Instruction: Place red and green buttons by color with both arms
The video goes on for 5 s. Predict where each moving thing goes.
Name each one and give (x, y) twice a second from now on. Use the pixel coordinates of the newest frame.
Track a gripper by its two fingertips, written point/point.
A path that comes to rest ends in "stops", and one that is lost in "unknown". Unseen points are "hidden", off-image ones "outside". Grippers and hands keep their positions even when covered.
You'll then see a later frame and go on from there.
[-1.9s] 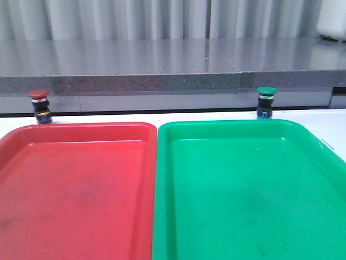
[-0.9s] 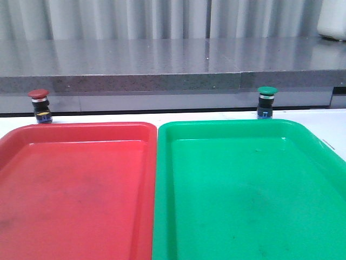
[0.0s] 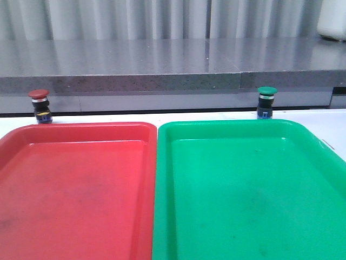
red push button: (41, 108) (41, 108) (42, 108) (43, 108) (43, 106) (24, 67) (13, 59) (20, 101) (35, 147) (41, 162) (40, 163)
robot's left gripper: outside outside (2, 72)/(37, 73) (26, 93)/(58, 93) (36, 95)/(53, 95) (12, 44)/(30, 44) outside/(8, 21) (7, 80)/(30, 80) (34, 130)/(56, 131) (39, 141)/(61, 142) (23, 111)/(57, 112)

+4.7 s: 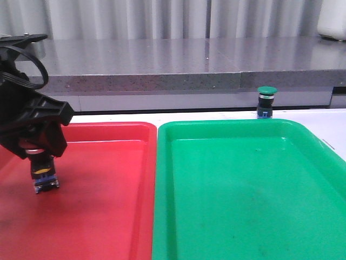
green push button: (265, 103) (265, 103) (265, 103) (265, 103) (265, 103) (265, 103) (265, 103) (265, 103) (280, 69) (304, 69) (286, 125)
robot's left gripper: (37, 141)/(64, 142) (0, 71)/(36, 69) outside stops
robot's right gripper: outside outside outside outside outside (315, 44)/outside (259, 83)/(287, 84) (249, 97)/(265, 98) (260, 62)/(277, 62) (273, 49)/(296, 49) (253, 112)/(276, 112)

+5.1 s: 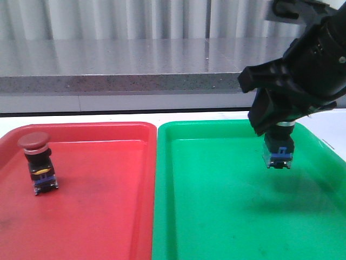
green push button: (280, 138) (273, 158) stops
robot's right gripper: (249, 122)/(272, 122) (242, 146)/(268, 145) (253, 118)/(287, 112) outside outside stops

